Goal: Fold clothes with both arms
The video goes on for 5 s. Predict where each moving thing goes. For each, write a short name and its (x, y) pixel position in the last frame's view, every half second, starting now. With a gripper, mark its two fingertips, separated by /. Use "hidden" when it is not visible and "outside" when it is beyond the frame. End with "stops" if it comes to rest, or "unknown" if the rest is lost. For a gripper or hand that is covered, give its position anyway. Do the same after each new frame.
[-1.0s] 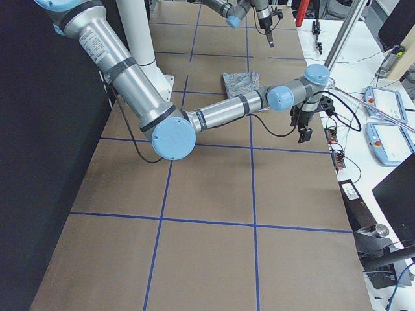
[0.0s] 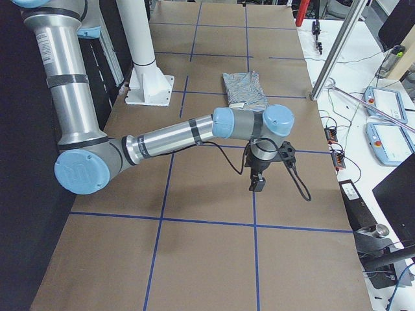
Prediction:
robot's left gripper: (247, 2)/(245, 8) outside/(239, 4) outside/(237, 3) outside outside stops
robot's right gripper: (247, 168)/(252, 189) (230, 174)/(234, 197) (231, 185)/(234, 207) (231, 187)/(233, 209) (228, 190)/(230, 213) (232, 198)/(234, 221) (239, 205)/(238, 229) (239, 205)/(239, 228) (239, 204)/(238, 227) (239, 203)/(238, 227) (235, 204)/(232, 227)

